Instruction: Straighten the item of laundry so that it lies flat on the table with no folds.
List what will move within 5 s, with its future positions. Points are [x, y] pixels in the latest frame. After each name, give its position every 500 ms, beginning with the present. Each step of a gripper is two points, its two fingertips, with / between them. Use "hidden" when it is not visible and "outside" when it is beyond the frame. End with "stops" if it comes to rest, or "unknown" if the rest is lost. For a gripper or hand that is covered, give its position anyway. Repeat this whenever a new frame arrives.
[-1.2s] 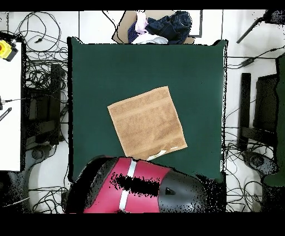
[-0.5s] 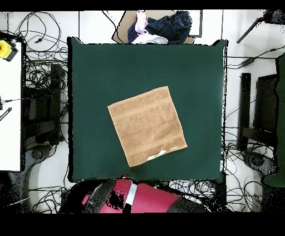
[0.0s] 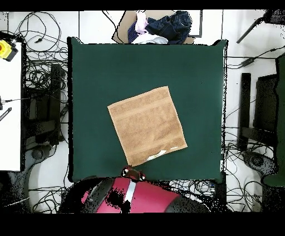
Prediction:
gripper: [131, 168]/[138, 170] [134, 162]/[141, 164] [143, 158]/[150, 161] [151, 152]/[158, 155] [155, 149]/[162, 151] [155, 149]/[162, 151] [155, 150]/[162, 151] [155, 150]/[162, 151] [155, 150]/[162, 151] [156, 150]/[163, 152] [159, 154]/[166, 156]

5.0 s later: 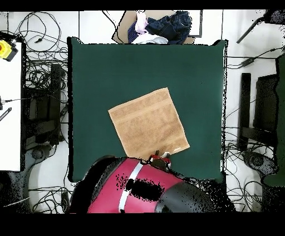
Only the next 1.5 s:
tan towel: [149, 128] [151, 133] [152, 136] [152, 136]
gripper: [159, 154]/[166, 156] [167, 170]/[175, 173] [169, 163]/[176, 166] [162, 150]/[170, 152]

